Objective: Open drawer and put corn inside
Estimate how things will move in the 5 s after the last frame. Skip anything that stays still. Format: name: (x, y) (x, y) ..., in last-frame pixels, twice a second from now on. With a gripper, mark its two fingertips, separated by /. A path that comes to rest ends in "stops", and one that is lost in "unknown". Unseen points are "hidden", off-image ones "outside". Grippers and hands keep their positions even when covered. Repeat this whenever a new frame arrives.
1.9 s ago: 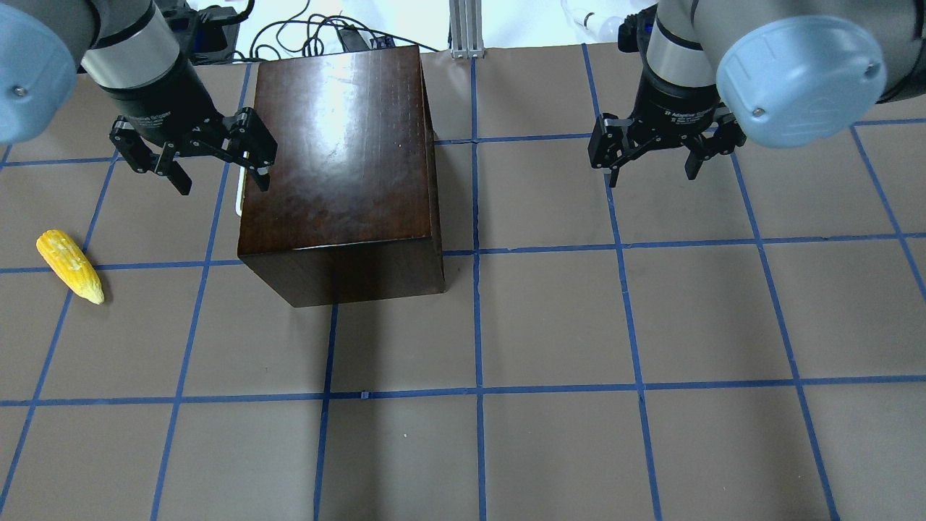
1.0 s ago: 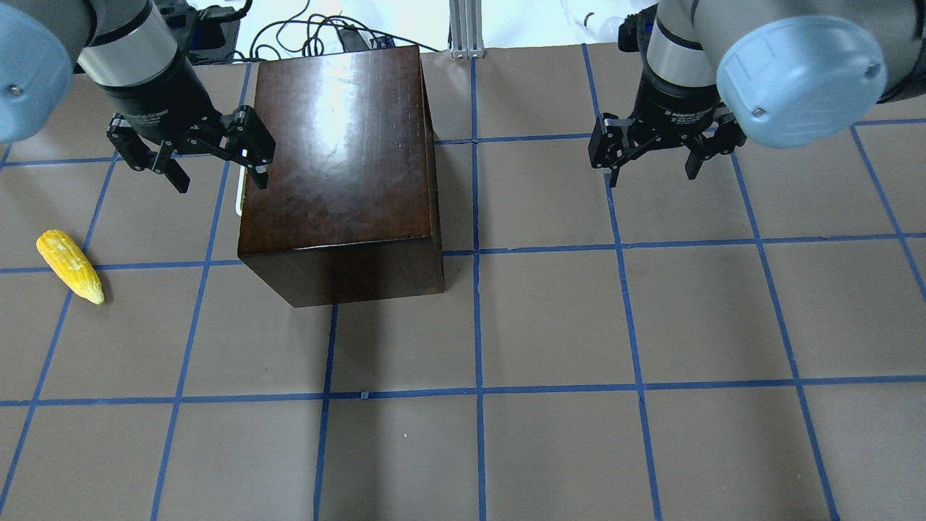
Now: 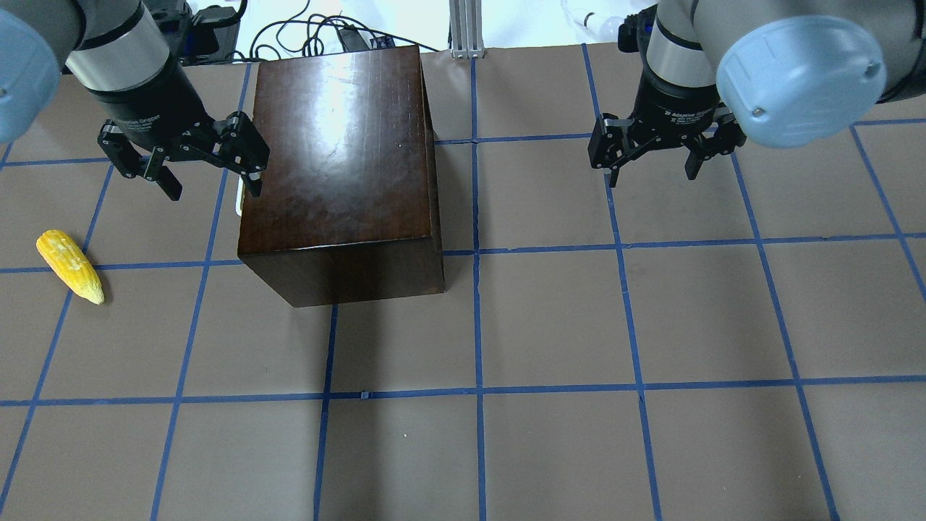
robot's left gripper: (183, 195)/(257, 191) (170, 188)/(243, 183) (123, 168)/(193, 159) (104, 163)/(165, 156) (150, 165)/(200, 156) (182, 170)/(226, 158) (199, 177)/(240, 164) (215, 183)/(253, 169) (222, 193)/(259, 178) (219, 193)/(256, 179) (214, 187)/(252, 175)

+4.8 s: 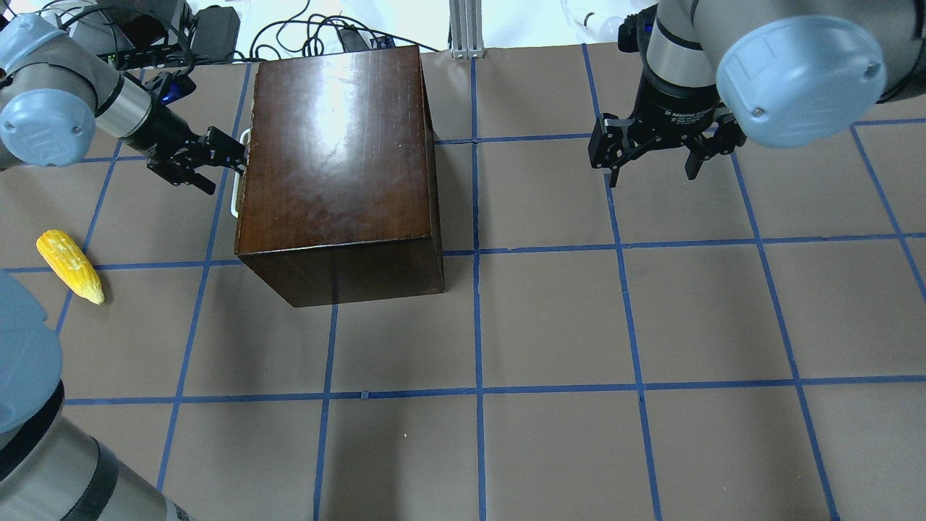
wooden drawer with white handle: (324, 177) (316, 177) (308, 177) (301, 177) (293, 177) (286, 178) (278, 178) (270, 178) (265, 178) (260, 179) (258, 179)
robot's left gripper: (216, 190)/(253, 177) (208, 184)/(245, 172) (196, 182)/(232, 170) (190, 179)/(227, 168) (182, 180)/(218, 170) (173, 178)/(210, 169) (164, 173)/(201, 166) (158, 170)/(196, 163) (149, 170)/(187, 164) (144, 169)/(182, 165) (138, 169)/(177, 166)

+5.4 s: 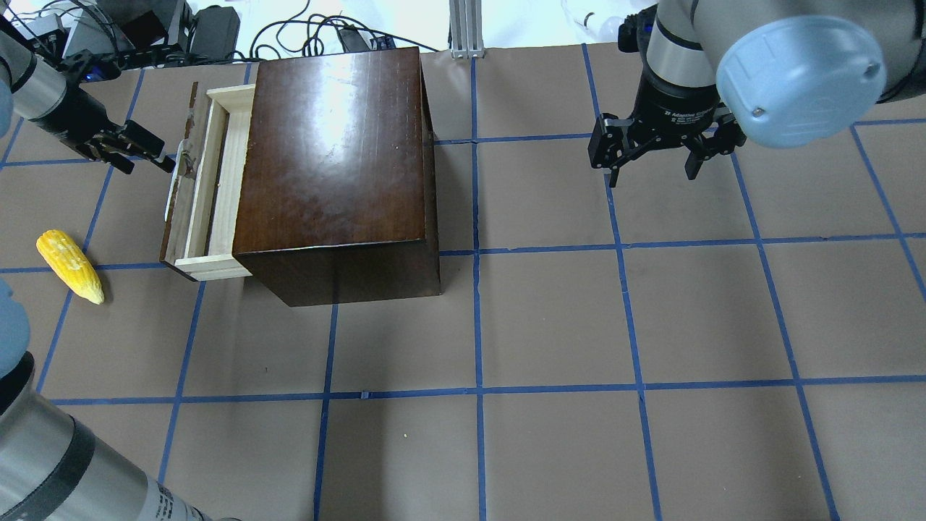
yellow corn cob: (69, 266) (69, 266) (69, 266) (69, 266) (69, 266) (69, 268) (68, 269) (66, 268) (58, 250) (61, 206) (87, 144)
robot's left gripper: (133, 170)/(171, 168) (93, 178)/(134, 171) (38, 211)/(81, 188) (32, 230)/(76, 205) (34, 260)/(83, 236) (26, 277)/(77, 251) (33, 283)/(83, 259) (54, 272)/(82, 258) (49, 250)/(70, 240) (52, 188)/(68, 182) (76, 138)/(92, 134)

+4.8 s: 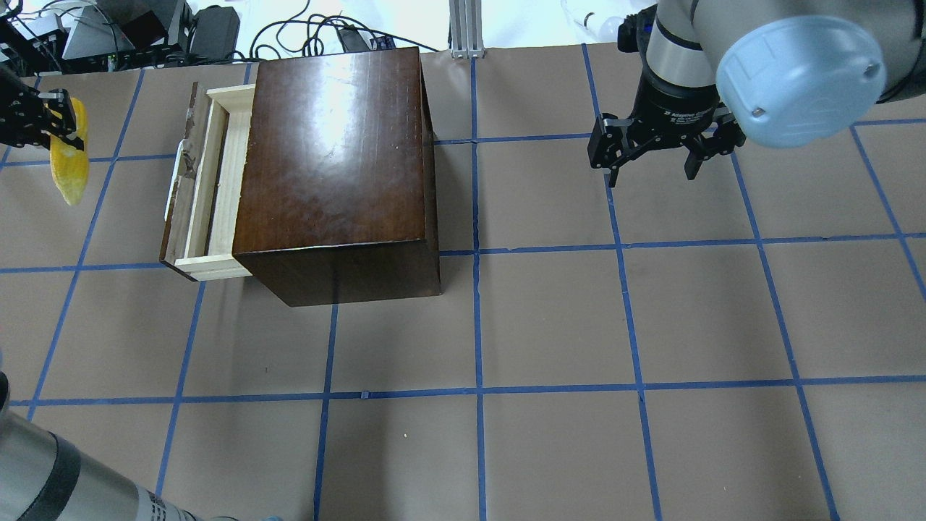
yellow corn cob: (69, 149) (126, 133) (180, 118) (195, 137) (209, 156) (223, 175) stops
robot's left gripper: (63, 155)/(78, 150) (126, 115)/(142, 112) (194, 128)/(209, 127) (211, 153)/(225, 152) (210, 160)/(232, 158) (188, 155)/(239, 150) (187, 150)/(241, 144) (216, 126)/(274, 123) (234, 125)/(297, 119) (261, 157)/(325, 152) (249, 173)/(315, 171)

